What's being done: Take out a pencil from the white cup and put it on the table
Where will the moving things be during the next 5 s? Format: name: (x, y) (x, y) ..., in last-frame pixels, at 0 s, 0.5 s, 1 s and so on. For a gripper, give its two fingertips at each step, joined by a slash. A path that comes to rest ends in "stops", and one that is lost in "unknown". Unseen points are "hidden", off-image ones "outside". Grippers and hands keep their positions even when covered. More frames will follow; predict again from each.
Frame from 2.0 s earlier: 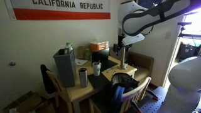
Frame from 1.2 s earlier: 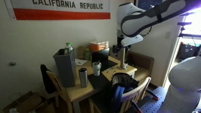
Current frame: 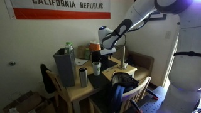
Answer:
gripper: (110, 58)/(102, 60) (110, 59)/(102, 60) (107, 61)/(100, 62) (104, 61)/(97, 62) (101, 63)/(97, 64) (99, 63)/(98, 63) (99, 62)/(98, 62) (101, 62)/(96, 63) (102, 60)/(95, 62) (103, 61)/(96, 63) (102, 62)/(99, 63)

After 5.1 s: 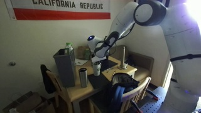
gripper: (101, 63)/(100, 63) (101, 63)/(99, 64) (103, 62)/(97, 64) (104, 61)/(97, 63) (104, 61)/(97, 63) (102, 61)/(98, 62) (102, 61)/(99, 62) (104, 60)/(97, 62) stops

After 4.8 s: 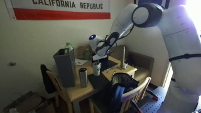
gripper: (104, 59)/(97, 61) (104, 59)/(98, 61) (102, 60)/(101, 61) (102, 61)/(101, 61) (103, 59)/(98, 61) (104, 56)/(97, 58) (104, 56)/(97, 58) (105, 60)/(98, 62) stops

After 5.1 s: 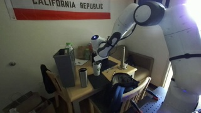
pencil: (97, 67) (97, 67) (97, 64) (98, 53) (102, 45) (107, 58) hidden hidden hidden (108, 69) (108, 69)
gripper: (101, 62)/(99, 62) (99, 61)/(98, 61) (98, 57)/(97, 57) (98, 46)/(98, 46) (102, 38)/(102, 38) (105, 54)/(105, 55) (107, 64)/(106, 64) (107, 66)/(105, 68) (107, 65)/(103, 69) (106, 60)/(99, 63) (104, 59)/(97, 61)

